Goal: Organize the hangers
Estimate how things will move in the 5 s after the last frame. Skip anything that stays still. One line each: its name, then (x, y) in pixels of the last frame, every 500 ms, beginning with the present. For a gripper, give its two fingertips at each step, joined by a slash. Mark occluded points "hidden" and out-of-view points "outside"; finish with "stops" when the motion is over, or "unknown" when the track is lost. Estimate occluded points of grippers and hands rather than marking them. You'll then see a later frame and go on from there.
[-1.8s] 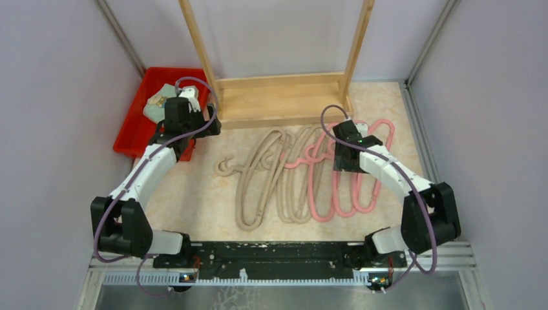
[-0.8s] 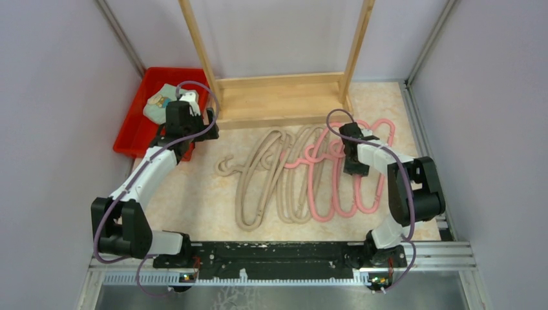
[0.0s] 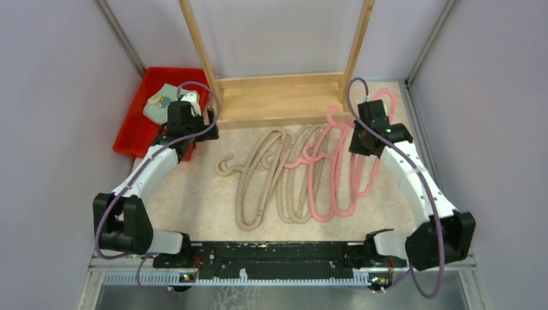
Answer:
pink hanger: (366, 141) (344, 103) (322, 68) (300, 32) (298, 27) (307, 27) (318, 30) (326, 29) stops
robot's right gripper: (353, 150)/(355, 151) (325, 112)/(327, 112) (302, 52)/(303, 52) (296, 22)/(297, 23) (298, 20)/(298, 22) (299, 19)/(300, 28) (318, 45)/(332, 63) (331, 138)/(351, 144) (329, 177)/(345, 178) (334, 184)/(336, 184) (339, 161)/(341, 161)

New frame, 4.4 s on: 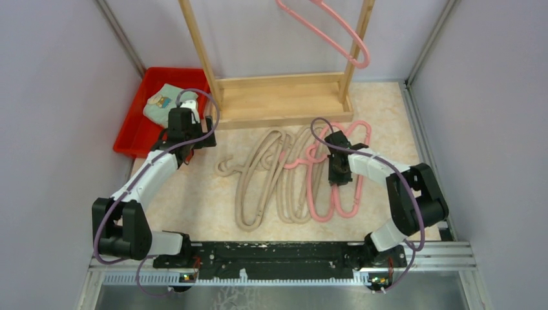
pink hanger: (327, 26) (328, 28) (328, 30) (327, 30) (320, 30) (314, 31) stops
pink hanger: (346, 167) (351, 161) (354, 141) (355, 97) (345, 69) (334, 43) (325, 26) (329, 30) stops
robot's left gripper: (190, 139)/(213, 137) (190, 140)/(214, 138) (192, 141)/(215, 139) (193, 140)/(216, 138) (194, 141)/(217, 139) (193, 140)/(216, 139) (191, 143)/(215, 142) (190, 143)/(214, 141) (188, 142)/(212, 140) (192, 142)/(215, 140) (198, 146)/(221, 144)
robot's right gripper: (334, 184)/(336, 184) (339, 162)/(341, 162) (349, 167)/(351, 168) (340, 116)/(342, 117) (334, 103)/(336, 104) (321, 56)/(321, 57) (319, 18)/(319, 19) (325, 31)/(325, 32) (332, 40)/(334, 60) (325, 126)/(345, 132) (318, 193)/(334, 191)

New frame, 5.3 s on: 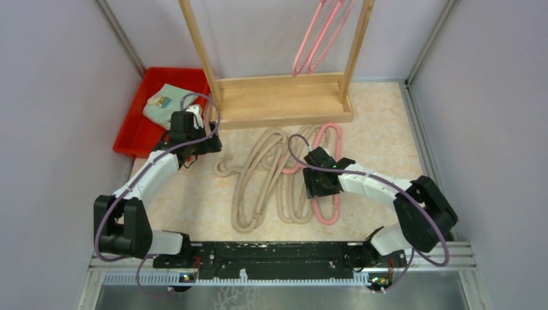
pink hanger: (321, 173) (328, 173) (345, 150) (350, 96) (334, 59) (342, 34) (342, 29) (348, 30) (344, 30) (348, 31) (349, 32)
robot's right gripper: (310, 195)/(325, 193) (319, 193)/(320, 192) (336, 187)/(338, 187) (327, 118)/(329, 118) (323, 83)/(324, 84) (334, 35)/(335, 36) (335, 26)/(335, 27) (347, 30)/(347, 32) (357, 40)/(358, 58) (336, 97)/(352, 106) (320, 183)/(338, 182)

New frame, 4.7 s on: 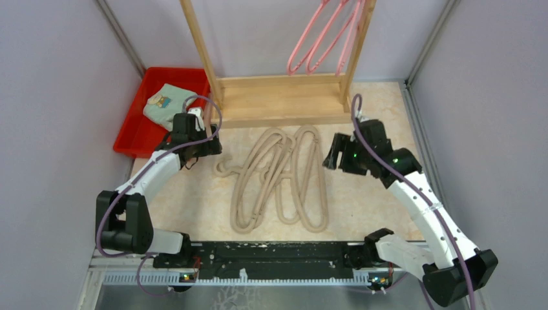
beige hanger: (305, 178) (305, 178) (309, 177) (317, 175) (322, 173) (297, 142) (257, 76) (242, 43) (265, 33) (277, 31) (283, 32)
beige hanger: (292, 173) (292, 173) (293, 175) (296, 179) stops
beige hanger: (253, 177) (253, 177) (251, 180) (247, 184) (242, 189) (235, 199) stops
robot's right gripper: (325, 163)/(343, 166) (309, 197)/(326, 193) (295, 200)/(308, 196) (299, 201)/(300, 201) (317, 196)/(318, 195) (284, 171)/(286, 170) (253, 97)/(254, 97) (228, 69)/(229, 70) (255, 35)/(256, 35) (271, 34)/(272, 35) (283, 32)/(286, 40)

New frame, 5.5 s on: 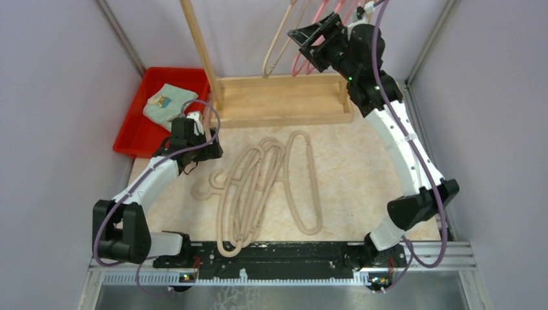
pink hanger: (313, 30) (325, 33) (321, 32) (315, 31) stops
beige hanger: (235, 199) (235, 199) (235, 199) (235, 199) (234, 199) (233, 199) (235, 190) (244, 174) (256, 156) (258, 144) (260, 130)
robot's left gripper: (200, 154)/(222, 151) (207, 157)/(227, 151) (220, 186)/(235, 181) (221, 200)/(237, 192) (213, 212)/(224, 206) (216, 212)/(227, 206) (222, 208)/(222, 208) (232, 186)/(232, 186) (249, 164)/(249, 164) (248, 157)/(248, 157) (249, 149)/(249, 149)
robot's right gripper: (290, 33)/(301, 48) (299, 98)/(315, 99) (304, 158)/(319, 154) (309, 182)/(323, 179) (307, 183)/(321, 179) (308, 184)/(322, 180) (305, 183)/(319, 179) (294, 183)/(307, 176) (269, 192)/(281, 181) (271, 188)/(286, 180) (272, 177)/(274, 176)

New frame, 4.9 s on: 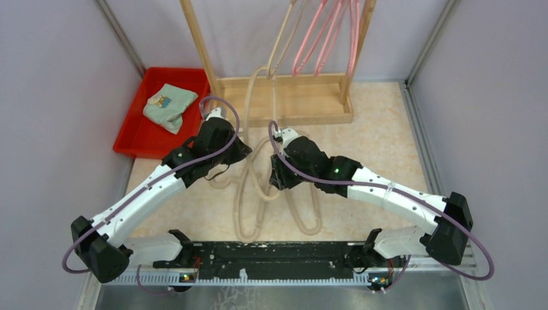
beige hanger: (285, 32) (296, 33) stops
beige hanger: (259, 133) (268, 108) (252, 97) (241, 93) (232, 86) (249, 68) (242, 37) (237, 26) (248, 36) (249, 32) (249, 26)
robot's left gripper: (250, 150)/(250, 150) (247, 153)/(263, 147) (254, 156)/(270, 151) (262, 149)/(264, 148) (230, 137)/(234, 136) (229, 110)/(234, 110) (211, 68)/(215, 69) (205, 52)/(209, 53) (212, 60)/(217, 62) (209, 54)/(214, 55) (216, 49)/(221, 50)
robot's right gripper: (270, 180)/(276, 177) (277, 162)/(277, 162) (263, 156)/(264, 155) (262, 155)/(265, 154) (272, 150)/(290, 143) (283, 149)/(301, 142) (288, 145)/(307, 138) (289, 142)/(308, 136) (289, 141)/(308, 135) (290, 140)/(309, 135) (294, 138)/(313, 134)

